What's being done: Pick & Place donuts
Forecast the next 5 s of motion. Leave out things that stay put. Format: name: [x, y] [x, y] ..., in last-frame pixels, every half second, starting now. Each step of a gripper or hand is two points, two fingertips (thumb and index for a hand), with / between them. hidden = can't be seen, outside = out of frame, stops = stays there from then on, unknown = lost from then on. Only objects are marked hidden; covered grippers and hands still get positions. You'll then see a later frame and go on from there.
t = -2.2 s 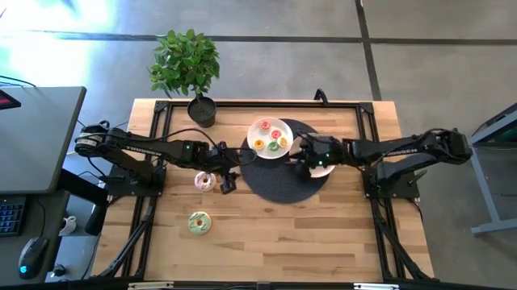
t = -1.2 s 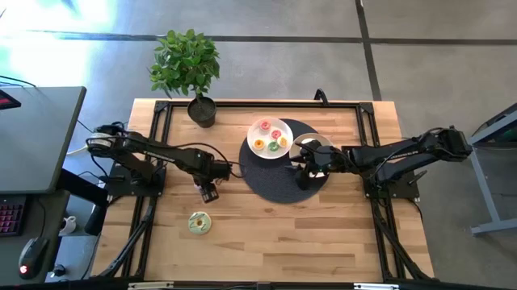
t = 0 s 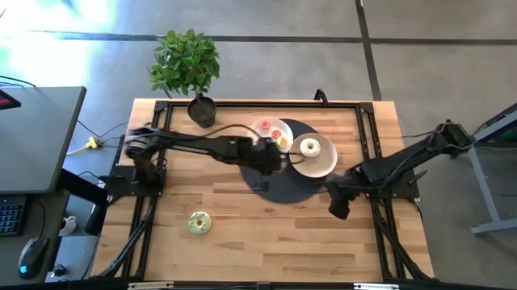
green frosted donut: [200, 222] [200, 222] [200, 222] [200, 222] [200, 222] [200, 222] [202, 221] [214, 214] [226, 208] [236, 205] [246, 203]
robot's left gripper: [275, 166]/[275, 166] [300, 157]/[300, 157] [303, 155]/[303, 164] [301, 154]/[300, 167] [254, 142]/[254, 156] [229, 168]/[226, 181] [205, 209]/[202, 221] [207, 207]/[206, 219] [225, 204]/[225, 205] [252, 190]/[252, 190] [255, 196]/[255, 197]
robot's right gripper: [333, 206]/[337, 198] [344, 209]/[347, 201] [340, 207]/[344, 199] [325, 183]/[330, 176] [323, 186]/[328, 178] [317, 179]/[322, 172] [316, 180]/[321, 172] [298, 191]/[298, 181] [280, 206]/[277, 198] [269, 205]/[268, 201] [268, 199]/[266, 195]

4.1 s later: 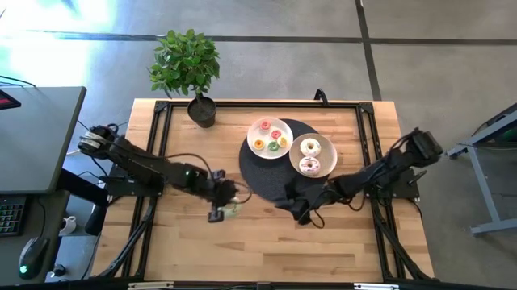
green frosted donut: [229, 206] [238, 204] [248, 202] [254, 201] [253, 201] [254, 201] [258, 201] [260, 201] [262, 201] [299, 171] [322, 153]
robot's left gripper: [231, 201]/[231, 202] [254, 191]/[254, 191] [255, 197]/[255, 197] [254, 198]/[254, 198] [253, 198]/[254, 198] [254, 198]/[254, 198] [260, 197]/[260, 197] [262, 196]/[262, 197] [264, 186]/[265, 193] [264, 178]/[266, 186] [264, 178]/[266, 186]
robot's right gripper: [276, 206]/[273, 200] [268, 200]/[267, 196] [267, 198]/[266, 194] [268, 201]/[267, 196] [268, 205]/[266, 200] [267, 206]/[265, 197] [269, 212]/[265, 201] [269, 210]/[267, 205] [268, 208]/[268, 207] [284, 174]/[284, 174] [324, 157]/[324, 157]

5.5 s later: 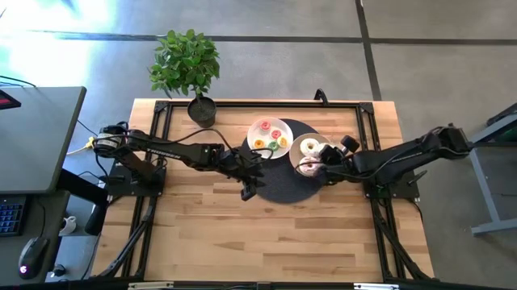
robot's left gripper: [264, 176]/[265, 185] [262, 177]/[263, 185] [249, 166]/[251, 173] [217, 146]/[219, 155] [201, 150]/[201, 159] [201, 152]/[201, 161] [204, 155]/[205, 163] stops
robot's right gripper: [325, 151]/[326, 151] [318, 155]/[323, 149] [304, 155]/[308, 147] [311, 162]/[312, 153] [330, 164]/[330, 154] [333, 168]/[333, 159] [330, 162]/[330, 154] stops

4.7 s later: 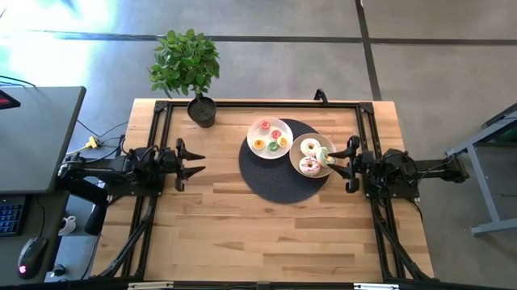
gloved human hand: outside outside outside outside outside outside [18, 258]/[31, 247] [18, 258]/[31, 247] [18, 258]/[31, 247] [18, 258]/[31, 247] [7, 251]/[23, 246]

